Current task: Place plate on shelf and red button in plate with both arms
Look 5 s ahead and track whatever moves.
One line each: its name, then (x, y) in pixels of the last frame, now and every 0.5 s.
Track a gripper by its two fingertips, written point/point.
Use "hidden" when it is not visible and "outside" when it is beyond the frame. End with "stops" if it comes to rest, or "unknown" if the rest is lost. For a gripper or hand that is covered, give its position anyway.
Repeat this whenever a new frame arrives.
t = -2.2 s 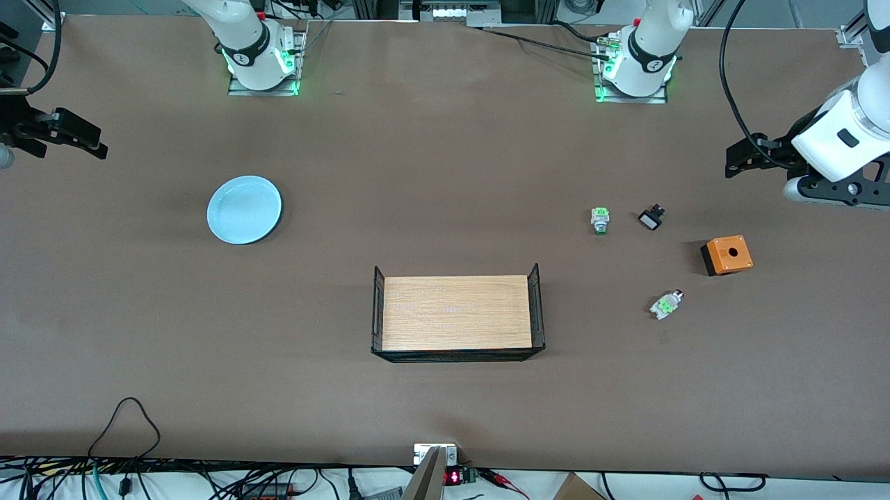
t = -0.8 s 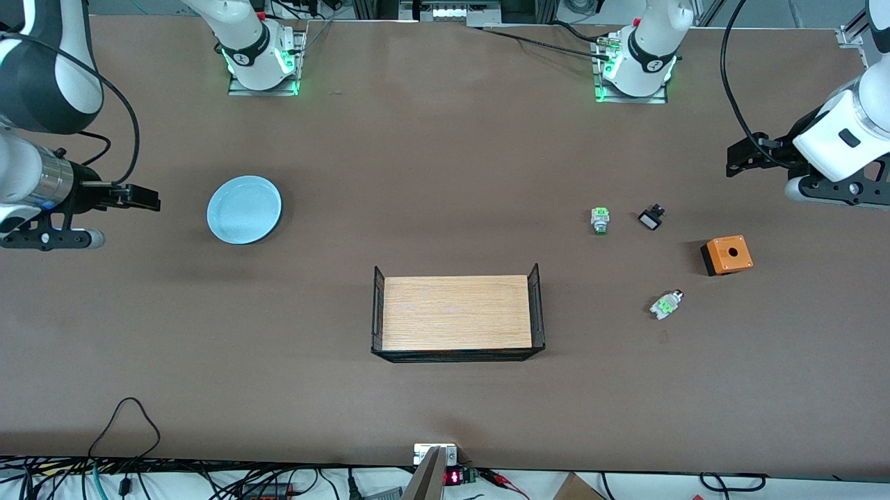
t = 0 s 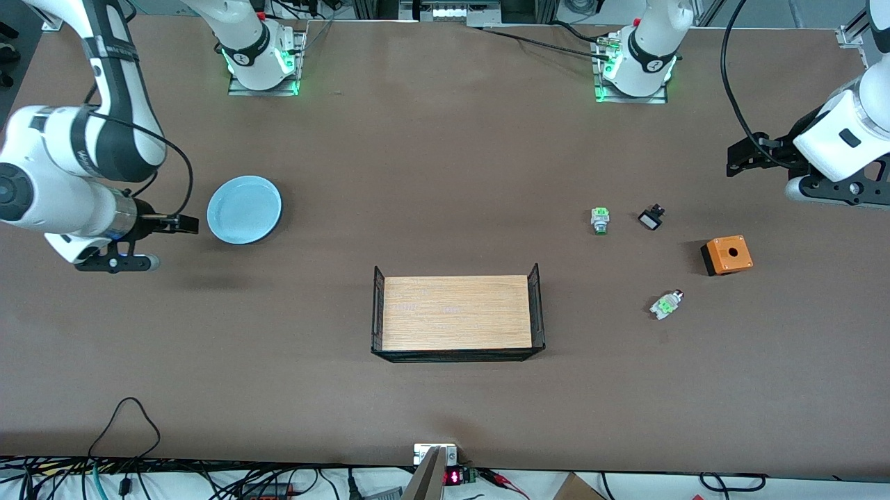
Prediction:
light blue plate: (245, 210) (245, 210) (245, 210) (245, 210) (245, 210) (249, 209) (255, 208) (258, 208) (251, 210) (270, 211) (314, 212)
robot's right gripper: (152, 229)/(194, 229) (172, 218)/(209, 219) (181, 209)/(215, 210) (194, 206)/(227, 205) (196, 206)/(227, 205) (210, 205)/(225, 204) (222, 208)/(223, 208) (221, 208)/(222, 208) (210, 207)/(211, 207) (223, 201)/(224, 201) (280, 185)/(281, 185)

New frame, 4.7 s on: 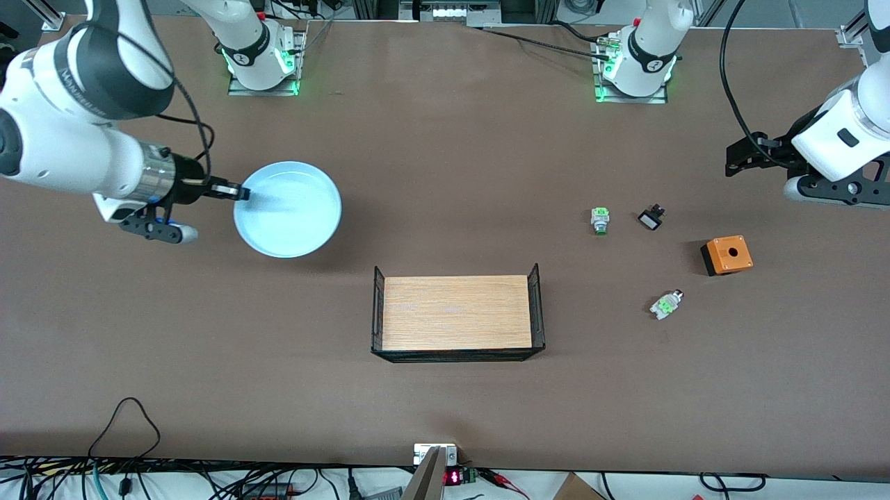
light blue plate: (288, 210) (335, 213) (374, 226) (398, 248) (411, 269) (425, 283) (431, 293) (433, 300) (443, 300) (447, 300) (450, 299)
robot's right gripper: (246, 194)/(248, 195) (302, 178)/(303, 179) (340, 192)/(341, 193) (369, 211)/(370, 212) (389, 231)/(390, 232) (401, 245)/(401, 246) (408, 251)/(409, 252) (411, 261)/(412, 262) (421, 262)/(421, 263) stops

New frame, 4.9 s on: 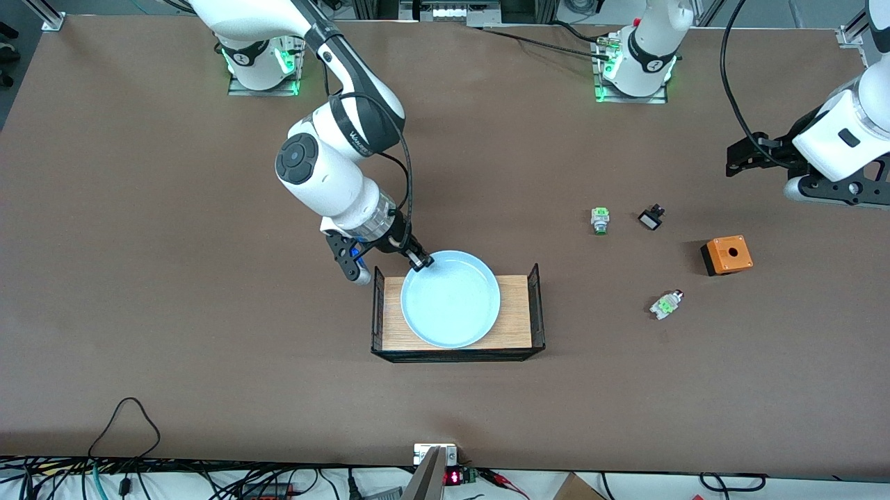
robot's left gripper: (729, 171)/(786, 177) (729, 171)/(786, 177) (729, 171)/(786, 177) (729, 171)/(786, 177) (729, 171)/(786, 177) (729, 171)/(786, 177) (727, 172)/(783, 179) (707, 194)/(757, 211) (684, 252)/(726, 274) (653, 275)/(685, 300) (649, 287)/(678, 314)
robot's right gripper: (428, 262)/(428, 263) (426, 264)/(427, 265) (420, 265)/(425, 272) (413, 252)/(431, 279) (384, 225)/(410, 255) (297, 202)/(336, 224) (192, 205)/(241, 220) (94, 216)/(148, 224) (49, 196)/(104, 204) (53, 181)/(109, 186) (55, 171)/(109, 174)

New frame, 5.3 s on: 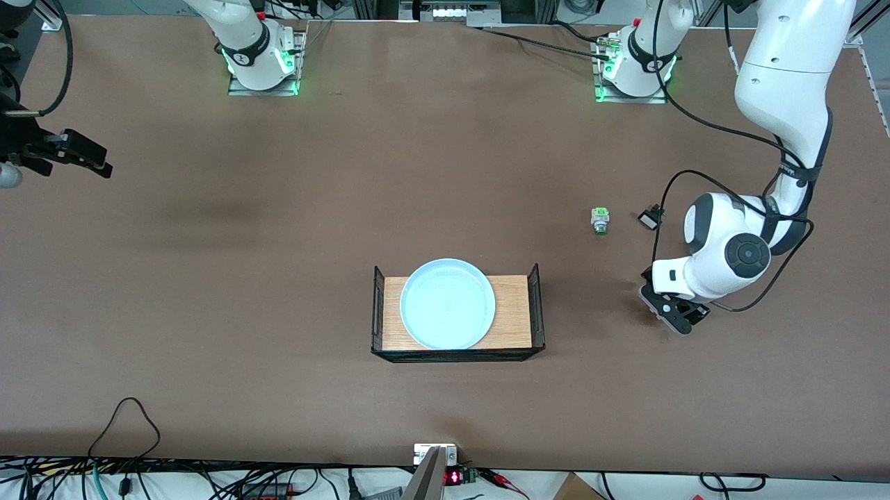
red button with green-white body: (666, 304) hidden hidden hidden hidden hidden (458, 288) (458, 297) stops
robot's left gripper: (647, 286)/(675, 314) (654, 294)/(667, 308) (657, 297)/(669, 310) (654, 265)/(669, 278) (567, 224)/(586, 234) (484, 261)/(502, 272) (447, 284)/(463, 296) (445, 292)/(461, 303) (446, 293)/(462, 305) (442, 290)/(467, 308) (465, 262)/(504, 287)

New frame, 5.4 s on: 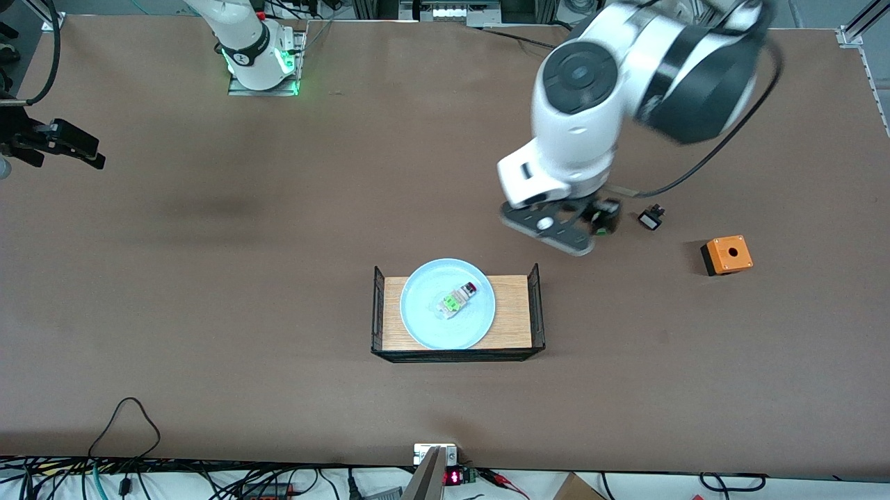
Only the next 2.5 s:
robot's left gripper: (545, 207)/(594, 227) (643, 181)/(701, 192) (712, 157)/(768, 162) (732, 159)/(789, 161) (726, 162)/(782, 165) (723, 174)/(779, 177)

